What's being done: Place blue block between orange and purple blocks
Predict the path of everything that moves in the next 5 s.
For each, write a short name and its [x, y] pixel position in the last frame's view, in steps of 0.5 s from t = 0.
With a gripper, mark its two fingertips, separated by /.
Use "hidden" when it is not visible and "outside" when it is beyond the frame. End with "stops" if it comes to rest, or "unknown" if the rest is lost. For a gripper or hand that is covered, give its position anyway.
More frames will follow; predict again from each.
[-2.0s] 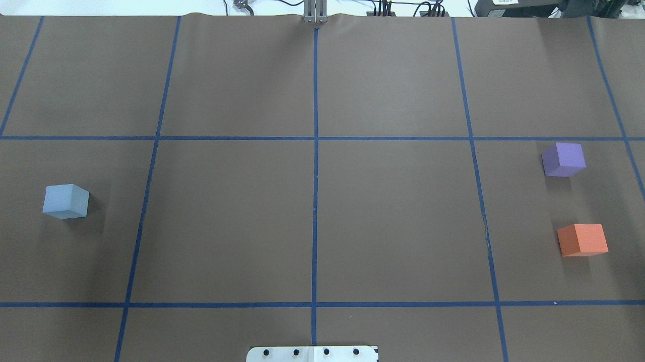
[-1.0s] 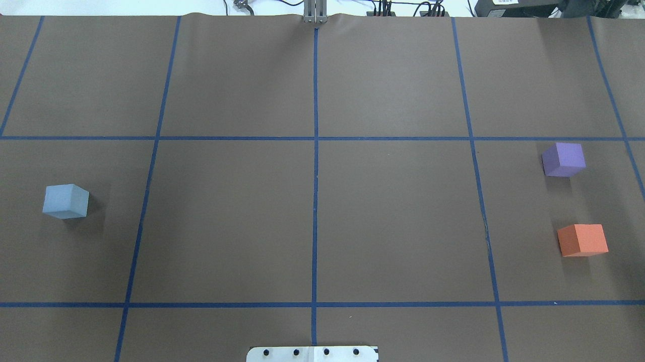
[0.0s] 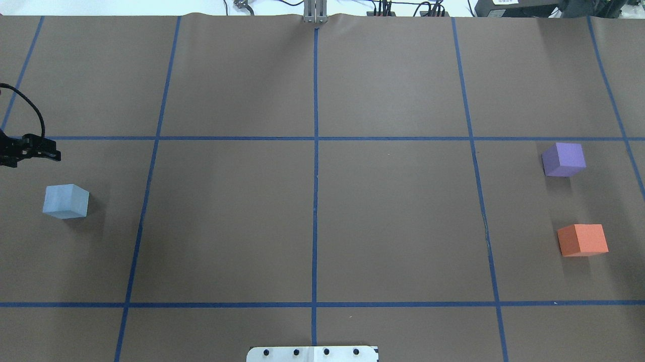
light blue block: [66, 201] [66, 201] [66, 201] [66, 201] [68, 201] [89, 192] [164, 161] [257, 149] [303, 153] [310, 161] [310, 164]
robot's left gripper: [16, 162]/[57, 157] [30, 179]/[71, 175] [39, 192]/[79, 189] [42, 199]/[82, 197] [52, 200]/[79, 198] [77, 189]/[99, 187] [147, 149]/[171, 147] [249, 144]/[271, 140] [299, 150]/[320, 149] [300, 157]/[320, 158] [299, 162]/[320, 164]

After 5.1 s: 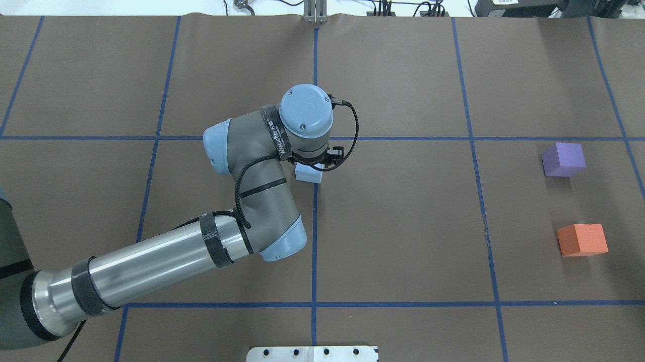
light blue block: [309, 165] [309, 165] [309, 165] [309, 165] [309, 165] [309, 165] hidden [309, 165] [309, 165] [307, 163] [344, 149]
robot's left gripper: [297, 161]/[322, 164] [289, 150]/[325, 153] [249, 115]/[287, 118] [160, 107]/[201, 114] [88, 104]/[129, 114] [72, 101]/[113, 112] stops
robot's right gripper: outside outside [590, 52]/[632, 53] [458, 59]/[504, 63] [340, 91]/[384, 96] [291, 126]/[330, 131] [291, 147]/[328, 149] [295, 157]/[331, 158] [296, 163]/[332, 164] [300, 163]/[322, 164] [298, 148]/[322, 150]

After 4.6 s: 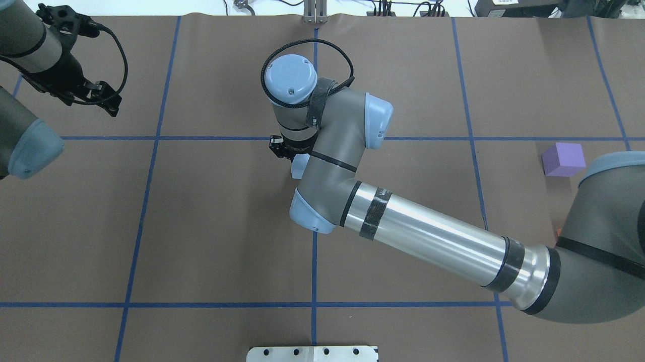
light blue block: [306, 163] [360, 143] [414, 122] [513, 133] [587, 154] [604, 171] [596, 175] [584, 187] [576, 195] [571, 196] [568, 197]
robot's right gripper: [296, 161]/[319, 162] [313, 141]/[338, 143] [417, 115]/[445, 113] [518, 124]/[547, 120] [586, 158]/[612, 154] [592, 166]/[616, 163] [584, 171]/[608, 168] [572, 185]/[595, 181] [566, 194]/[588, 190] [561, 194]/[583, 190] [557, 192]/[585, 186]

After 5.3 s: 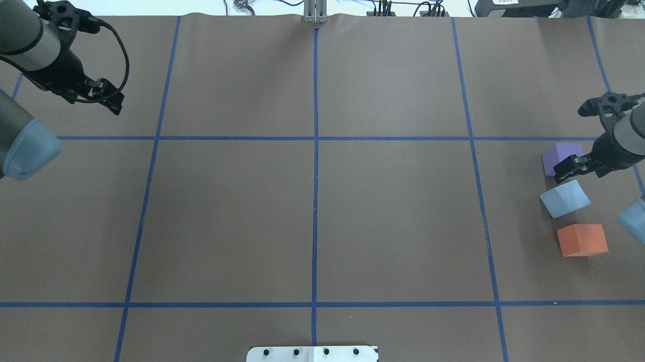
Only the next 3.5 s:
robot's left gripper: [75, 100]/[117, 111] [19, 93]/[63, 107] outside outside outside outside stops
robot's right gripper: [560, 178]/[598, 171] [630, 136]/outside outside outside outside outside stops

